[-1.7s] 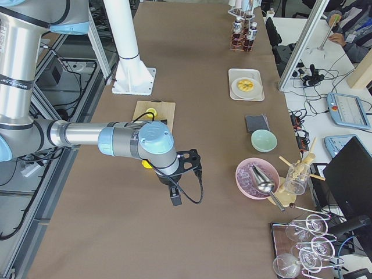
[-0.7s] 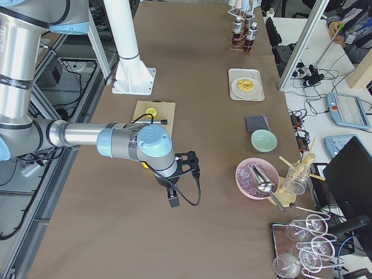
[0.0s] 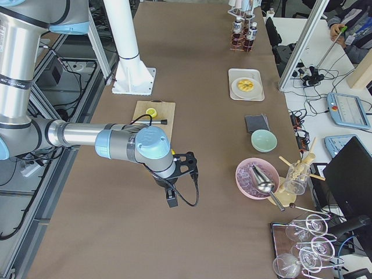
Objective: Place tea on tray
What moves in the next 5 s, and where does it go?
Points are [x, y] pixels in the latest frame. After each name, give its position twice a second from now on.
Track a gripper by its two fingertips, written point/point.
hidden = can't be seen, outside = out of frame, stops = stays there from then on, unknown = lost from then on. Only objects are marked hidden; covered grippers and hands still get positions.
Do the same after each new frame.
robot's left gripper: outside outside outside outside [222, 8]/[219, 13] [231, 14]/[228, 20] [237, 17]/[235, 23] [237, 19]/[236, 24] [237, 19]/[236, 23] stops
robot's right gripper: [171, 181]/[175, 203] [171, 180]/[175, 202] [171, 180]/[175, 202] [170, 181]/[174, 203] [168, 182]/[172, 204] [167, 184]/[170, 206] [166, 184]/[169, 207] stops

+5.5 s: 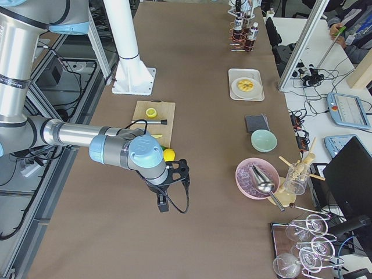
dark tea bottle with white label: [238, 28] [240, 28] [243, 29] [236, 43] [222, 58] [208, 60] [197, 63] [196, 65] [194, 66] [192, 68] [192, 69]
robot's left gripper: [239, 16]/[238, 18] outside [249, 0]/[249, 2] [242, 30]/[243, 33] [223, 46]/[223, 48] [205, 51]/[205, 53] [199, 48]/[199, 51] [196, 51]/[195, 54] [194, 54]/[194, 56] [193, 55]/[192, 58] [192, 56]/[191, 59]

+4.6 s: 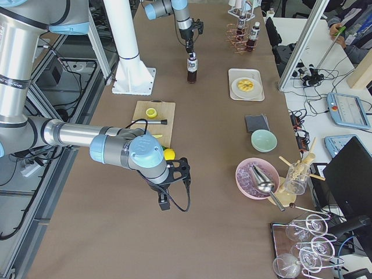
robot's left gripper: [193, 55]/[192, 58] [192, 55]/[191, 59] [193, 50]/[191, 57] [201, 39]/[197, 46] [206, 28]/[201, 34] [215, 21]/[209, 26] [215, 9]/[209, 13] [214, 3]/[208, 8] stops
robot's right gripper: [165, 182]/[168, 205] [166, 181]/[169, 203] [179, 169]/[183, 191] [204, 131]/[207, 150] [205, 88]/[205, 104] [195, 64]/[193, 77] [184, 54]/[182, 65] [185, 51]/[183, 60] [190, 49]/[188, 59] [194, 53]/[194, 62] [193, 54]/[192, 62]

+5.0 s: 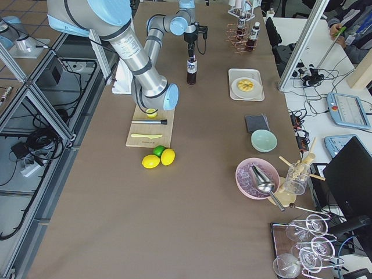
dark tea bottle with white label: [192, 70] [193, 68] [195, 66] [199, 64] [221, 56] [233, 57] [243, 61] [245, 62] stops
robot's left gripper: [213, 2]/[207, 7] [214, 0]/[208, 5] outside/[208, 4] outside/[208, 5] outside outside stops
robot's right gripper: [193, 54]/[192, 62] [192, 56]/[192, 61] [193, 57]/[192, 60] [203, 48]/[203, 51] [223, 41]/[223, 44] [241, 40]/[242, 43] [247, 47]/[248, 50] [248, 50]/[248, 53] [247, 50]/[247, 54] [247, 47]/[247, 53] [250, 45]/[252, 55]

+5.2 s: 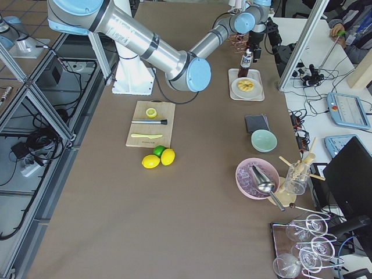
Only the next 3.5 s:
metal stick with green handle: [330, 50] [327, 47] [324, 44] [322, 41] [322, 42] stops
robot's right gripper: [250, 54]/[254, 64] [254, 83]/[262, 95] [243, 134]/[254, 151] [209, 171]/[220, 191] [194, 185]/[203, 208] [193, 186]/[201, 209] [194, 185]/[202, 207] [195, 183]/[204, 205]

